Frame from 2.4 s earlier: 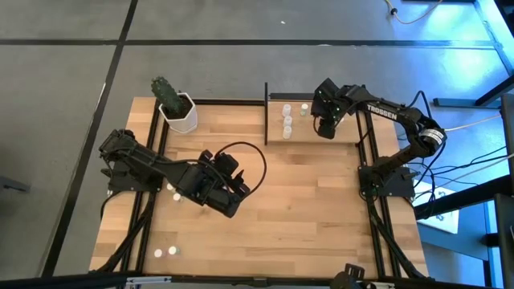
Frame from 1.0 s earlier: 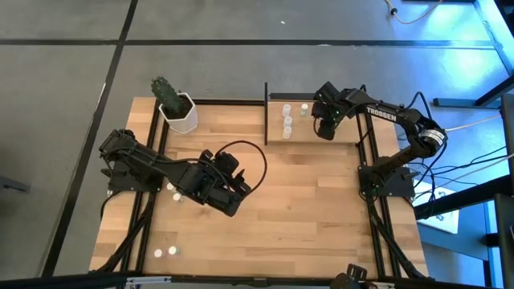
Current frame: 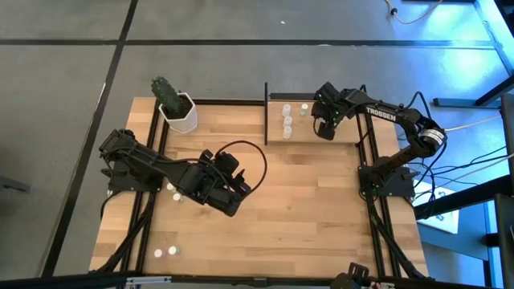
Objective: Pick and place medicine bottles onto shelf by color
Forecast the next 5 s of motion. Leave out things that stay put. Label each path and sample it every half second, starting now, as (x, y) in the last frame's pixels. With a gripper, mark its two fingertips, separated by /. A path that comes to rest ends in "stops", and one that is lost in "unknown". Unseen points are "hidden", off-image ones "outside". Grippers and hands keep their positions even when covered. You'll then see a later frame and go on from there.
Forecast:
robot's left gripper: (233, 161)/(244, 170) (233, 162)/(243, 171) (231, 161)/(242, 170) (217, 164)/(226, 173) (191, 182)/(203, 188) (172, 197)/(185, 198) (172, 199)/(184, 199) (171, 198)/(183, 198) (173, 200)/(185, 200) (175, 197)/(187, 198) (176, 197)/(187, 198)
robot's right gripper: (322, 127)/(325, 117) (324, 123)/(328, 113) (320, 125)/(324, 114) (314, 144)/(314, 131) (299, 167)/(295, 152) (287, 171)/(283, 156) (287, 170)/(283, 155) stops

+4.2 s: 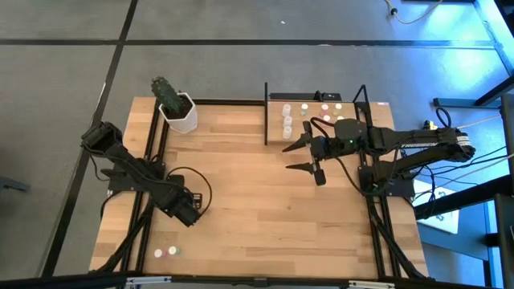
robot's left gripper: (173, 199)/(185, 200) (174, 196)/(186, 197) (178, 194)/(189, 196) (179, 194)/(186, 195) (180, 194)/(185, 195) (197, 194)/(201, 196) (226, 175)/(229, 179) (254, 169)/(255, 174) (259, 175)/(260, 179) stops
robot's right gripper: (286, 167)/(283, 152) (286, 167)/(283, 152) (286, 167)/(283, 152) (286, 167)/(283, 152) (286, 167)/(283, 152) (288, 170)/(285, 155) (297, 176)/(293, 163) (303, 172)/(300, 159) stops

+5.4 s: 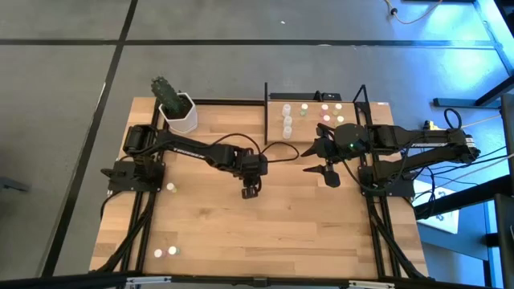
robot's left gripper: (256, 176)/(257, 181) (253, 178)/(253, 182) (255, 178)/(255, 183) (255, 177)/(256, 184) (254, 175)/(256, 186) (256, 172)/(258, 183) (250, 159)/(253, 171) (236, 158)/(240, 171) (232, 160)/(238, 171) stops
robot's right gripper: (304, 171)/(301, 157) (304, 171)/(301, 157) (303, 171)/(301, 157) (303, 171)/(301, 157) (304, 171)/(301, 157) (304, 170)/(301, 157) (304, 170)/(301, 157) (303, 170)/(301, 157) (296, 167)/(294, 153) (273, 175)/(271, 162) (258, 185)/(255, 173)

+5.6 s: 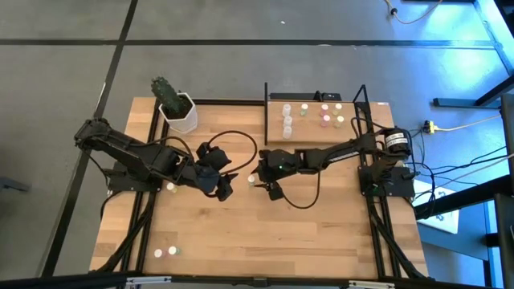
green bottle with white cap: (251, 181) (251, 181) (251, 181) (251, 181) (251, 181) (251, 181) (251, 181) (254, 179) (268, 168) (283, 158) (298, 139)
robot's left gripper: (231, 163)/(238, 174) (231, 163)/(237, 174) (230, 163)/(236, 174) (230, 162)/(236, 174) (229, 162)/(236, 174) (229, 162)/(236, 174) (229, 162)/(236, 174) (229, 160)/(235, 172) (227, 158)/(233, 170) (227, 158)/(233, 170) (229, 152)/(236, 163)
robot's right gripper: (254, 186)/(251, 174) (254, 184)/(252, 172) (253, 185)/(250, 174) (252, 185)/(249, 174) (250, 185)/(247, 173) (250, 183)/(248, 175) (250, 182)/(248, 176) (249, 180)/(249, 174) (253, 180)/(255, 174) (273, 165)/(276, 159) (297, 133)/(302, 128)

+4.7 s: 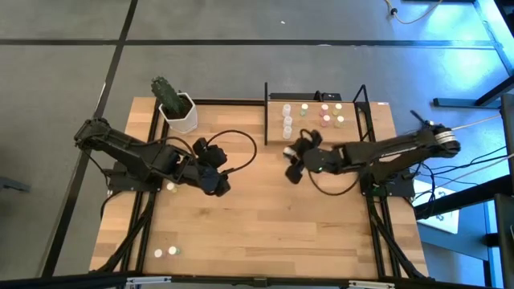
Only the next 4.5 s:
green bottle with white cap: (288, 153) (304, 129) hidden hidden hidden hidden hidden hidden hidden hidden
robot's left gripper: (227, 157)/(233, 169) (230, 148)/(237, 159) stops
robot's right gripper: (283, 154)/(287, 148) (303, 124)/(309, 120) (304, 119)/(309, 116) (301, 115)/(306, 113) (302, 113)/(308, 111) (300, 115)/(306, 112) (298, 117)/(304, 115) stops

